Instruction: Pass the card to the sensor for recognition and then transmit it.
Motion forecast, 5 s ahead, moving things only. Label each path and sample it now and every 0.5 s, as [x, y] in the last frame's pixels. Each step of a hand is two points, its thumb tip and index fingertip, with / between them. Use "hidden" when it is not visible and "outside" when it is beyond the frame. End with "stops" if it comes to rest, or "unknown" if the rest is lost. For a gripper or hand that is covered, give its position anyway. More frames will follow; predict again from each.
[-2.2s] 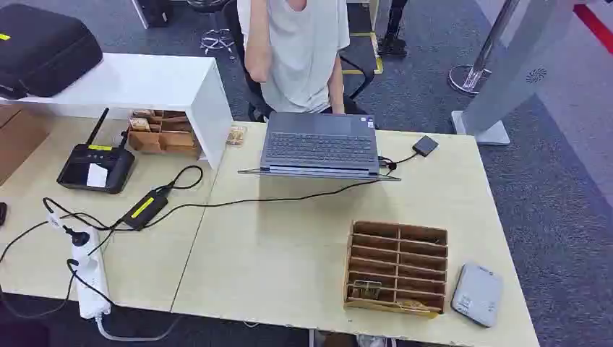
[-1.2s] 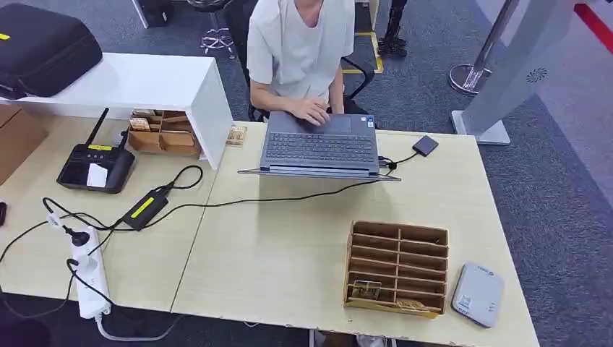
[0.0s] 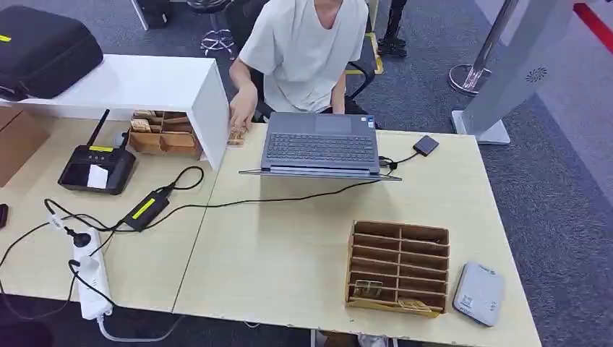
yellow printed card: [237, 135] [235, 133] [272, 120] [309, 107] [342, 108] [361, 167] [388, 212] hidden [325, 192] [323, 193] [337, 191]
right robot hand: outside outside outside outside [494, 295]/[536, 238] [442, 280]/[468, 226] [391, 246]/[397, 193] [349, 218]/[337, 164] [334, 203]/[325, 178] [329, 197]/[324, 186] [342, 195]/[339, 184]
human hand on the left: [249, 126]/[239, 127] [242, 117]/[233, 124] [271, 111]/[265, 118] [300, 105]/[298, 112] [327, 110]/[327, 117] [349, 156]/[345, 162] [373, 192]/[367, 198] [349, 184]/[343, 192] [320, 183]/[320, 192] [305, 179]/[302, 193] [312, 154]/[307, 169]

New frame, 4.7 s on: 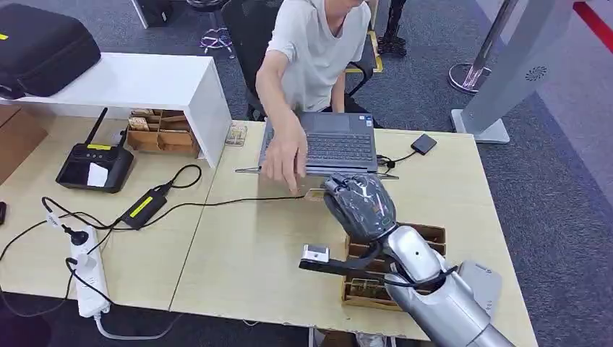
yellow printed card: [322, 194] [346, 190] [377, 198] [434, 249] [486, 276] [500, 293] [509, 305] [495, 301] [481, 298] stops
right robot hand: [327, 197]/[324, 185] [352, 194]/[350, 184] [385, 205]/[383, 195] [446, 258]/[443, 249] [500, 287]/[497, 277] [512, 303]/[511, 293] [519, 314]/[520, 305] [504, 310]/[506, 300] [489, 305]/[491, 295] stops
human hand on the left: [303, 175]/[295, 193] [318, 140]/[316, 154] [331, 112]/[333, 123] stops

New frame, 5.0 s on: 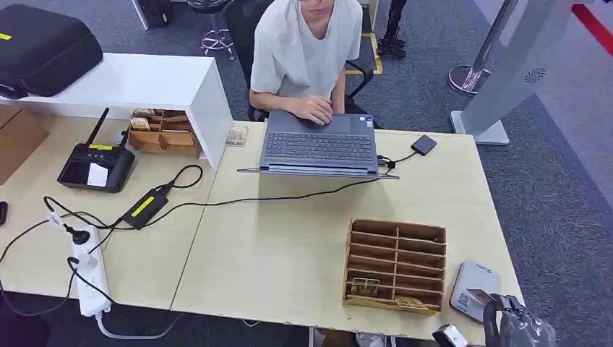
yellow printed card: [484, 299] [485, 299] [487, 299] [490, 285] [484, 206] [433, 144] [362, 122] [308, 108] [237, 123] [236, 134] [236, 134]
right robot hand: [490, 306]/[492, 296] [490, 306]/[493, 297] [490, 306]/[493, 297] [494, 294]/[497, 284] [491, 215]/[494, 205] [439, 152]/[442, 141] [377, 139]/[369, 122] [360, 156]/[344, 116] [341, 177]/[337, 122] [373, 205]/[421, 137] [397, 230]/[451, 173]
human hand on the left: [329, 110]/[331, 121] [329, 110]/[331, 121] [329, 110]/[331, 121] [328, 110]/[330, 121] [326, 110]/[328, 121] [353, 121]/[360, 141] [371, 114]/[368, 132] [313, 105]/[319, 119] [243, 115]/[231, 124] [251, 127]/[237, 139] [251, 131]/[235, 141]

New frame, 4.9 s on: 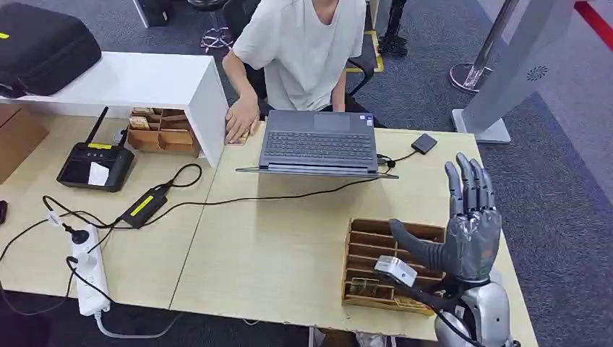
right robot hand: [393, 222]/[448, 164] [413, 259]/[464, 210] [454, 300]/[477, 250] [455, 318]/[467, 267] [456, 336]/[456, 285] [438, 344]/[434, 299] [412, 346]/[409, 308] [405, 345]/[402, 300] [397, 344]/[395, 292] [397, 326]/[389, 278] [415, 313]/[404, 262]
human hand on the left: [253, 130]/[236, 141] [245, 133]/[232, 144] [334, 105]/[334, 114] [332, 107]/[333, 117] stops

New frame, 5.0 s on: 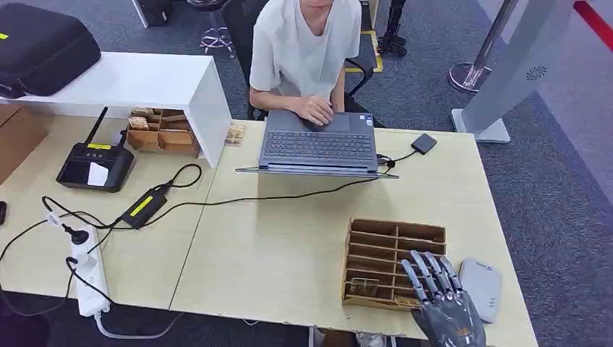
yellow printed card: [412, 306] [412, 306] [412, 306] [412, 306] [412, 306] [412, 306] [412, 306] [413, 309] [415, 316] [417, 319] [417, 310]
wooden slotted card organizer: [396, 267] [396, 267] [396, 267] [396, 267] [396, 267] [396, 267] [396, 267] [397, 273] [398, 282] [399, 288] [398, 287]
right robot hand: [415, 313]/[404, 262] [421, 313]/[412, 261] [427, 317]/[419, 264] [433, 335]/[424, 278] [436, 338]/[425, 281] [432, 341]/[417, 282] [428, 341]/[411, 284] [424, 338]/[409, 294] [419, 331]/[409, 308] [416, 328]/[408, 318] [415, 318]/[407, 307]
human hand on the left: [329, 110]/[331, 121] [329, 110]/[331, 120] [332, 101]/[335, 110] [346, 42]/[354, 46] [334, 33]/[340, 40] [332, 48]/[338, 57] [332, 41]/[337, 49] [331, 39]/[337, 47] [331, 44]/[338, 54] [331, 37]/[337, 44] [332, 36]/[338, 42]

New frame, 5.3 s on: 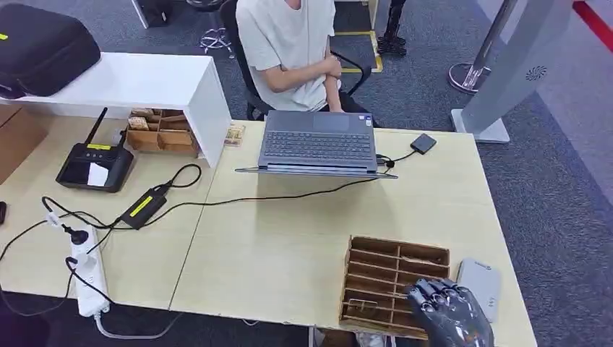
yellow printed card: [418, 296] [420, 216] [412, 181] [393, 104] [322, 102] [241, 123] hidden hidden hidden hidden [237, 135]
right robot hand: [414, 303]/[408, 290] [418, 222]/[412, 211] [411, 188]/[406, 177] [396, 113]/[393, 98] [393, 129]/[383, 85] [395, 136]/[384, 81] [415, 129]/[403, 74] [448, 110]/[440, 61] outside outside outside
human hand on the left: [334, 57]/[341, 67] [330, 34]/[336, 40] [367, 89]/[376, 98] [389, 104]/[395, 130] [325, 101]/[329, 121] [257, 120]/[245, 128] [247, 143]/[237, 154] [248, 142]/[243, 150] [263, 118]/[259, 126] [278, 95]/[276, 103] [287, 81]/[285, 89]

